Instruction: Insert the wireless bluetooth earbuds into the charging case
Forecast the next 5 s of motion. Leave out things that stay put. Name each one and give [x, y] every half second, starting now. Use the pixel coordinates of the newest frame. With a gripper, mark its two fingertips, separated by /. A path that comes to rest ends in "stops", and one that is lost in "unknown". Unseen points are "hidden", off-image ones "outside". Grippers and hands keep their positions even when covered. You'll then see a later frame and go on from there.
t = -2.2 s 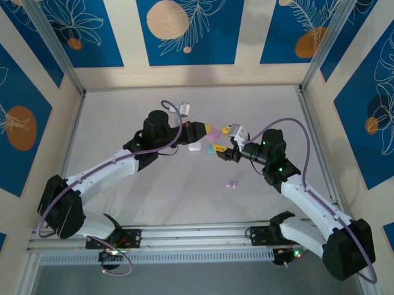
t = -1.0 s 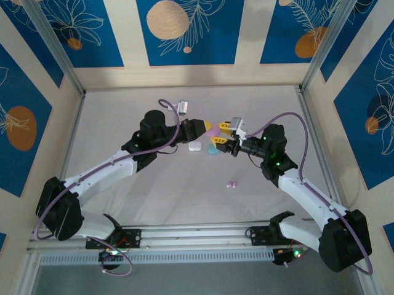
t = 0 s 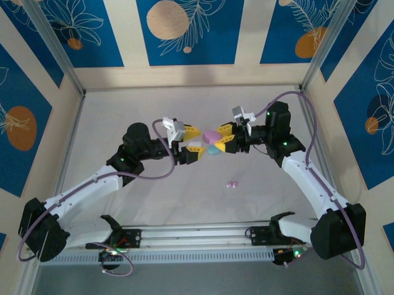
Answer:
robot's left gripper: [201, 134]/[205, 149] [206, 135]/[209, 147] [208, 137]/[210, 146] [209, 136]/[211, 146] [210, 136]/[212, 145] [209, 135]/[211, 143] [211, 139]/[212, 146] [210, 135]/[212, 142] [208, 134]/[210, 141] [208, 132]/[210, 139] [208, 130]/[210, 138]
robot's right gripper: [215, 143]/[214, 136] [214, 145]/[212, 138] [213, 144]/[212, 137] [213, 144]/[212, 137] [212, 143]/[211, 136] [213, 142]/[212, 133] [215, 134]/[214, 127] [215, 126]/[216, 122] [221, 123]/[224, 118] [219, 123]/[221, 122] [210, 129]/[210, 132]

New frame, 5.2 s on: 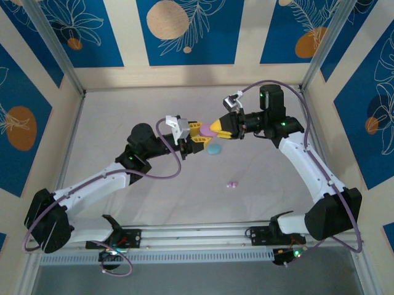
robot's left gripper: [208, 129]/[210, 137] [207, 127]/[211, 138] [207, 126]/[212, 138] [209, 128]/[212, 136] [210, 130]/[213, 138] [212, 134]/[214, 141] [213, 133]/[215, 141] [214, 136]/[215, 144] [212, 133]/[214, 140] [208, 131]/[211, 139] [206, 131]/[209, 138]
robot's right gripper: [210, 129]/[210, 132] [211, 128]/[210, 130] [211, 128]/[210, 130] [211, 127]/[211, 129] [216, 125]/[217, 126] [214, 143]/[217, 130] [218, 138]/[222, 127] [219, 127]/[224, 118] [221, 126]/[227, 117] [251, 128]/[255, 132] [232, 171]/[237, 174]

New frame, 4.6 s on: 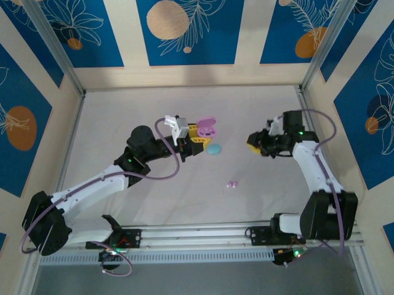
robot's right gripper: [246, 142]/[250, 146] [231, 174]/[235, 176] [233, 179]/[239, 182] [232, 180]/[238, 183] [231, 182]/[236, 184] [230, 179]/[234, 180] [235, 179]/[241, 179] stops

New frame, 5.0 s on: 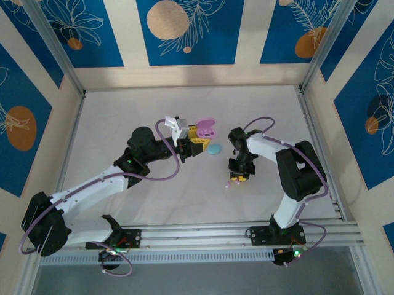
pink earbud: [238, 181] [232, 170] [228, 156] [224, 141] [221, 136] [217, 136] stops
robot's right gripper: [234, 179]/[239, 179] [229, 166]/[233, 167] [224, 134]/[224, 136] [225, 130]/[224, 132] [218, 132]/[218, 133] [216, 132]/[216, 132] [215, 133]/[216, 133] [214, 133]/[215, 133] stops

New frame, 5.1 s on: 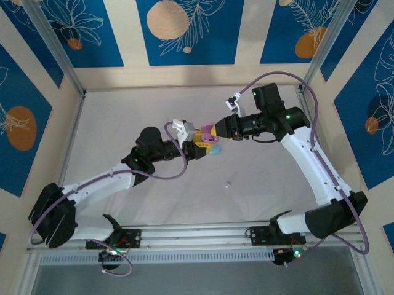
pink charging case: [210, 133] [209, 132] [207, 131] [206, 129] [203, 128] stops
pink earbud: [215, 138] [214, 136] [212, 134] [210, 131] [207, 130] stops
robot's left gripper: [210, 137]/[213, 144] [210, 136]/[213, 143] [209, 134]/[212, 141] [206, 132]/[209, 140] [204, 131]/[207, 138] stops
robot's right gripper: [211, 133]/[215, 134] [211, 132]/[217, 132] [216, 129]/[222, 129] [242, 126]/[251, 127] [243, 147]/[248, 153] [226, 168]/[232, 170] [225, 177]/[232, 180] [224, 183]/[231, 185] [222, 182]/[228, 184] [219, 179]/[226, 181] [218, 179]/[225, 180]

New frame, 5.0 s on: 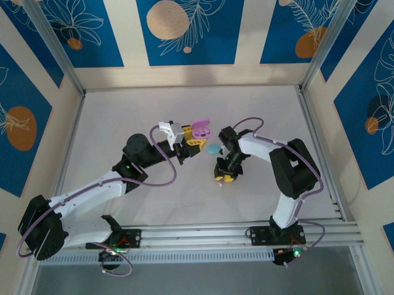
pink earbud: [220, 183] [220, 183] [220, 183] [220, 183] [223, 159] [224, 138] [216, 134] [206, 136] [202, 136] stops
robot's right gripper: [218, 179]/[225, 180] [217, 180]/[222, 180] [218, 180]/[222, 181] [217, 181]/[222, 181] [218, 169]/[222, 169] [223, 130]/[225, 132] [214, 129]/[216, 130] [204, 132]/[207, 133] [200, 133]/[202, 133] stops

